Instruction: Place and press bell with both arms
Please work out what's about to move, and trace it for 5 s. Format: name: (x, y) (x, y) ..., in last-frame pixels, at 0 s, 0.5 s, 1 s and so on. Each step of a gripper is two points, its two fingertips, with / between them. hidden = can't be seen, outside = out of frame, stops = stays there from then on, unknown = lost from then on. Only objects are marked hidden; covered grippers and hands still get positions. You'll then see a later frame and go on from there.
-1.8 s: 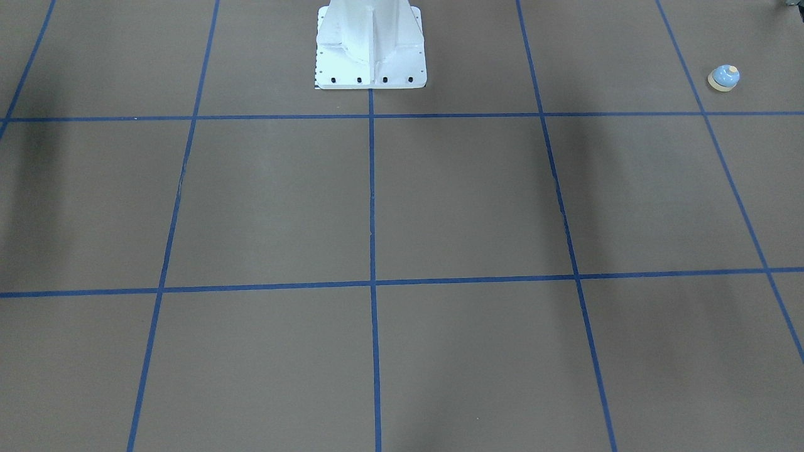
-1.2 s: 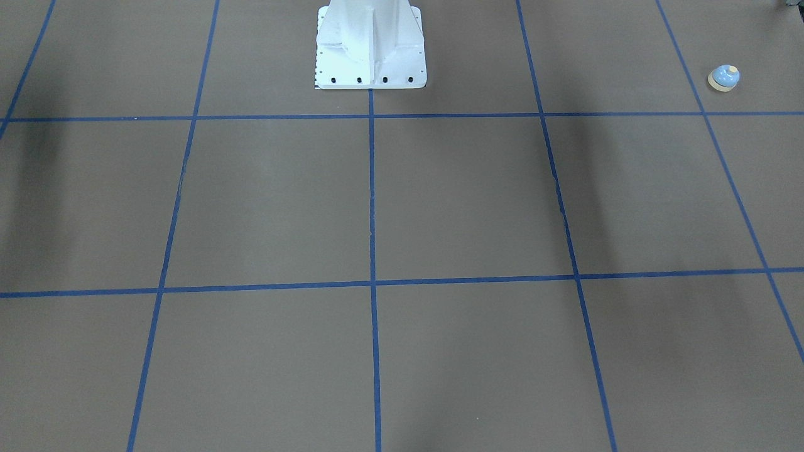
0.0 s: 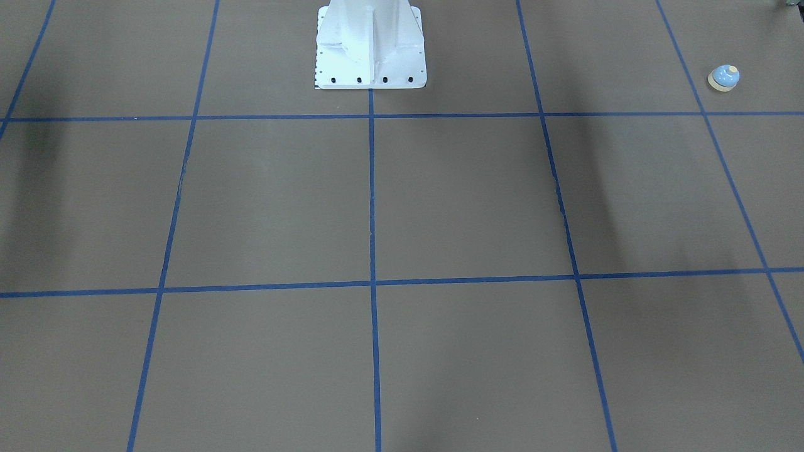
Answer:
small blue bell: (724, 78) (724, 78) (724, 78) (724, 78) (724, 78) (724, 78) (724, 78) (723, 78) (723, 78) (717, 79) (694, 86)
robot's left gripper: outside outside/(791, 152) (781, 136)/(743, 133) (759, 100)/(725, 97) (751, 87)/(717, 85) (746, 86)/(711, 82) (744, 88)/(709, 83) (743, 86)/(709, 80) (740, 85)/(706, 79) (735, 84)/(705, 78) (713, 79)/(691, 72)

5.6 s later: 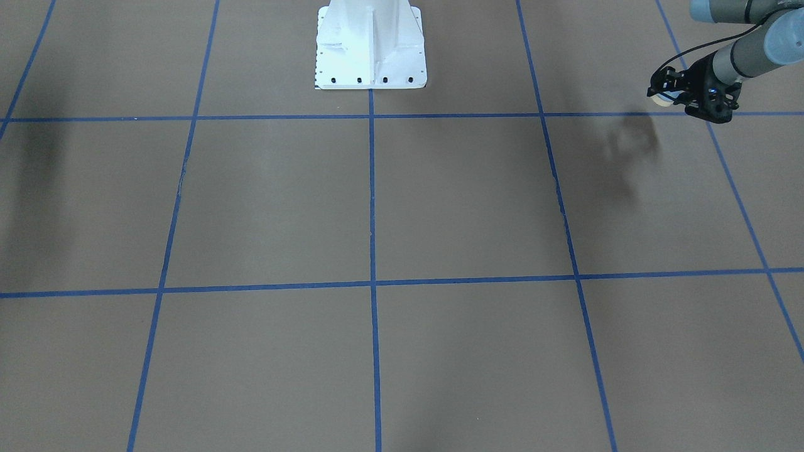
small blue bell: (666, 93) (599, 132) (538, 168) hidden hidden hidden hidden hidden hidden hidden (372, 202)
robot's left gripper: (672, 101)/(648, 94) (628, 140)/(600, 134) (544, 176)/(511, 172) (428, 205)/(396, 204) (395, 208)/(365, 208) (391, 211)/(361, 210) (389, 209)/(360, 209) (388, 207)/(358, 207) (387, 206)/(356, 205) (388, 210)/(351, 208) (420, 220)/(376, 220)
robot's right gripper: outside outside outside outside outside outside outside outside outside outside (42, 212)/outside

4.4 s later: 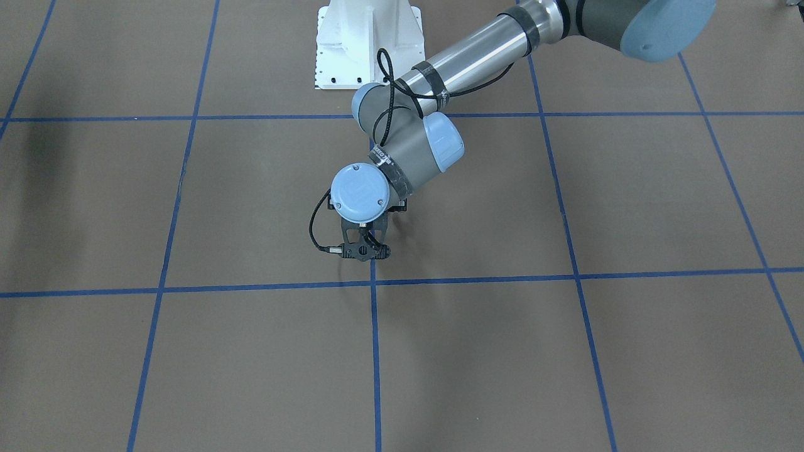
robot's left gripper: (387, 207)/(353, 206) (403, 218)/(360, 218) (506, 220)/(461, 217) (599, 209)/(556, 204) (613, 205)/(571, 200) (614, 204)/(571, 199) (614, 204)/(570, 198) (614, 203)/(570, 198) (620, 198)/(576, 192) (656, 184)/(613, 178) (756, 174)/(707, 164)
robot's right gripper: outside (13, 209)/outside (174, 217)/(120, 225) (328, 195)/(295, 196) (363, 194)/(363, 194) (369, 187)/(369, 187) (372, 190)/(372, 190) (371, 188)/(371, 188) (285, 190)/(285, 190) (119, 197)/(119, 197) outside

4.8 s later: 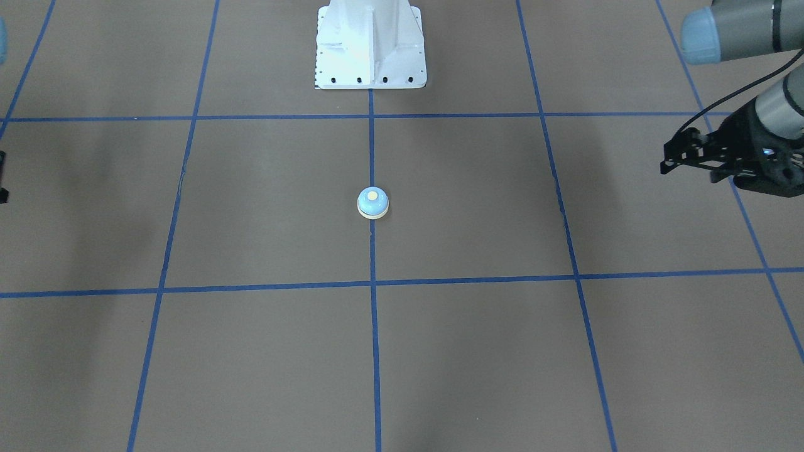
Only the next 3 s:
robot's left gripper: (706, 179)/(661, 170) outside/(756, 156) outside/(784, 143) outside/(787, 137) outside/(790, 133) outside/(793, 132) outside/(800, 137)
robot's right gripper: (8, 195)/(8, 195) outside outside outside outside outside outside

